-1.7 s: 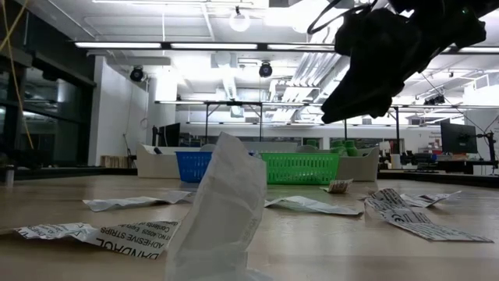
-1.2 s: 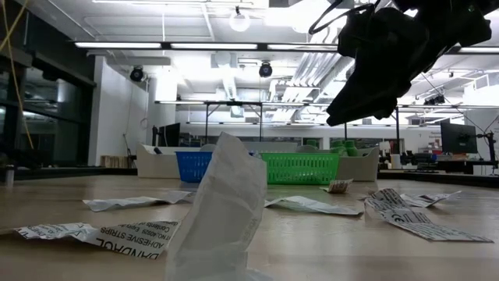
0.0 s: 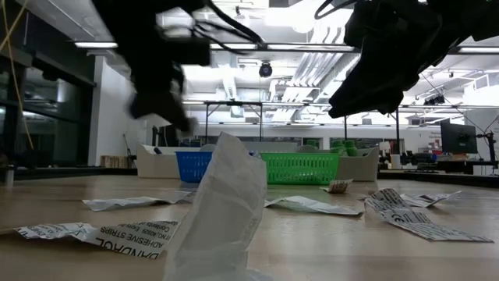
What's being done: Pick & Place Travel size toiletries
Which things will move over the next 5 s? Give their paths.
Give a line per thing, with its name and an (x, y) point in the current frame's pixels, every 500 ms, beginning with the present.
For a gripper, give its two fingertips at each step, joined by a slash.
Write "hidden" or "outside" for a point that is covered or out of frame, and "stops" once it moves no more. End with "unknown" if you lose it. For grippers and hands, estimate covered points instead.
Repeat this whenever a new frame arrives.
white bandage wrapper: (139, 201) (139, 201) (139, 201) (139, 201) (139, 201) (140, 202) (140, 202) (186, 164) (232, 126) hidden hidden
robot's left gripper: (186, 128)/(186, 128) (217, 139)/(217, 139) (213, 144)/(220, 145) (208, 135)/(216, 136) (180, 130)/(164, 132) (185, 175)/(126, 187) (167, 212)/(112, 225) (145, 219)/(141, 220) (229, 120)/(229, 120) (215, 145)/(215, 145) (212, 147)/(218, 148)
robot's right gripper: (331, 104)/(331, 114) (332, 104)/(331, 114) (339, 113)/(337, 121) (341, 114)/(339, 122) (342, 115)/(339, 123) (343, 113)/(341, 122) (346, 106)/(343, 117) (345, 106)/(342, 116) (340, 103)/(338, 113) (337, 98)/(334, 107) (338, 98)/(336, 108)

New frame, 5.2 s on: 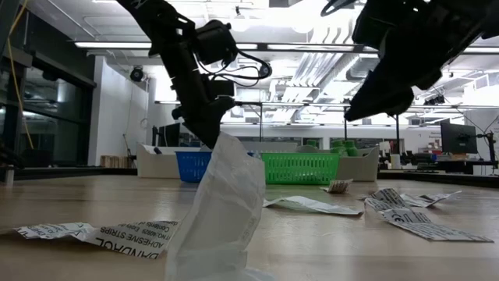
tan printed bandage packet: (337, 187) (337, 187) (337, 187) (337, 187) (337, 187) (337, 187) (318, 160) (294, 122) (265, 70) (255, 50) (242, 71)
robot's left gripper: (211, 147)/(217, 148) (212, 145)/(216, 148) (210, 143)/(218, 147) (205, 131)/(216, 135) (185, 123)/(192, 127) (178, 127)/(184, 131) (171, 125)/(177, 130) (224, 105)/(224, 108) (247, 82)/(243, 81) (255, 69)/(253, 66) (255, 68)/(254, 67)
robot's right gripper: (351, 105)/(346, 116) (355, 113)/(348, 121) (347, 120)/(341, 122) (349, 143)/(343, 140) (354, 188)/(347, 176) (344, 189)/(338, 178) (338, 186)/(338, 185) (306, 101)/(306, 101) (279, 53)/(279, 53) (271, 32)/(271, 32) (271, 36)/(271, 36)

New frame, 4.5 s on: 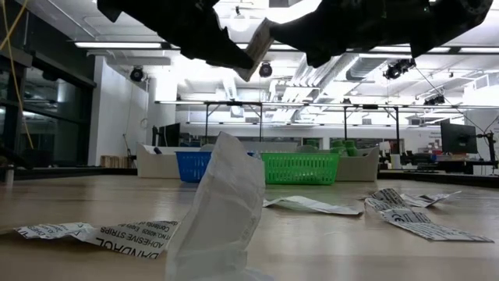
tan printed bandage packet: (255, 50) (242, 71) (230, 93) (218, 114) hidden hidden hidden hidden hidden hidden hidden
robot's left gripper: (255, 69)/(253, 66) (255, 68)/(254, 67) (250, 74)/(250, 74) (214, 122)/(214, 122) (207, 148)/(207, 148) (210, 145)/(212, 148) (210, 144)/(212, 149) (208, 127)/(212, 130) (199, 113)/(200, 114) (192, 118)/(193, 118) (192, 118)/(192, 119)
robot's right gripper: (271, 32)/(271, 32) (271, 36)/(271, 36) (271, 35)/(270, 41) (291, 26)/(291, 46) (298, 38)/(298, 56) (302, 49)/(303, 68) (304, 55)/(305, 73) (318, 80)/(318, 97) (402, 135)/(377, 143) (426, 178)/(396, 175) (435, 194)/(416, 193)

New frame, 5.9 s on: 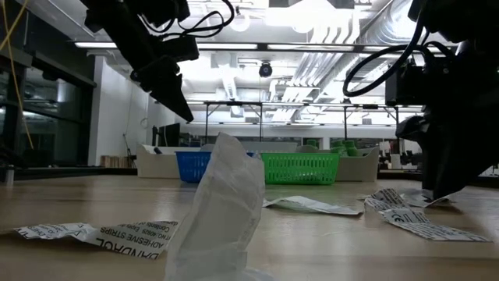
white printed bandage packet: (425, 197) (397, 179) (352, 144) (307, 108) (292, 114) (267, 94) (257, 79) (256, 74) (246, 90) (233, 111) (221, 133)
robot's left gripper: (191, 119)/(191, 120) (191, 119)/(191, 120) (206, 108)/(207, 104) (225, 107)/(226, 100) (236, 99)/(236, 91) (244, 86)/(245, 77) (252, 72)/(253, 60) (256, 63)/(256, 53) (255, 59)/(255, 59) (234, 95)/(234, 95) (223, 123)/(223, 123)
robot's right gripper: (454, 214)/(443, 211) (439, 203)/(439, 203) (367, 160)/(367, 160) (319, 121)/(319, 121) (303, 128)/(303, 128) (274, 107)/(274, 107) (263, 90)/(263, 90) (260, 81)/(260, 81) (260, 82)/(260, 82) (265, 79)/(276, 85) (267, 77)/(280, 84)

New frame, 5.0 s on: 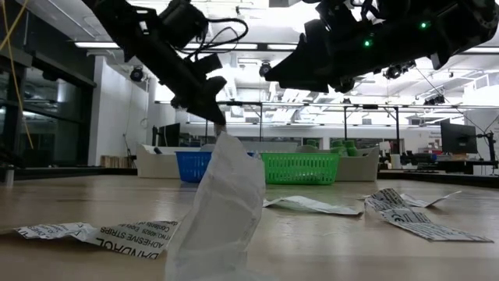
tan printed bandage packet: (429, 200) (429, 200) (429, 200) (429, 200) (429, 200) (429, 200) (415, 190) (379, 164) (344, 138) (290, 81) (267, 57)
robot's left gripper: (223, 123)/(223, 123) (216, 132)/(221, 131) (209, 112)/(214, 110) (208, 112)/(212, 110) (208, 112)/(212, 110) (208, 112)/(212, 110) (207, 112)/(212, 110) (204, 115)/(208, 113) (228, 95)/(226, 93) (257, 75)/(248, 71) (261, 68)/(253, 62)
robot's right gripper: (267, 77)/(280, 84) (269, 81)/(282, 89) (324, 100)/(323, 109) (440, 147)/(400, 151) (486, 168)/(428, 154) (453, 206)/(407, 175) (442, 210)/(416, 191) (425, 193)/(424, 193) (361, 119)/(361, 119) (308, 73)/(308, 73) (285, 43)/(285, 43)

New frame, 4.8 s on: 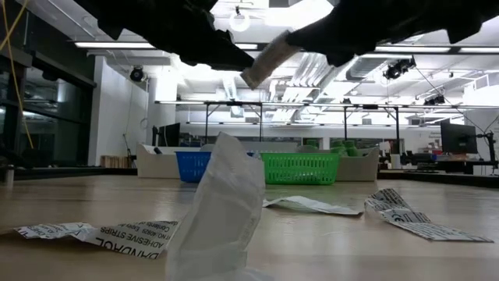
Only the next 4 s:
tan printed bandage packet: (271, 59) (262, 54) (255, 66) (245, 84) (218, 124) hidden hidden hidden hidden
robot's left gripper: (261, 69)/(252, 64) (264, 59)/(258, 54) (261, 58)/(260, 58) (246, 89)/(246, 89) (219, 129)/(219, 129) (214, 134)/(215, 135) (218, 129)/(219, 129) (214, 130)/(214, 131) (214, 130)/(214, 132)
robot's right gripper: (289, 43)/(289, 43) (279, 35)/(279, 35) (279, 37)/(279, 37) (287, 20)/(284, 29) (293, 21)/(291, 36) (298, 38)/(296, 54) (366, 92)/(346, 110) (378, 153)/(383, 188) (396, 173)/(403, 205)

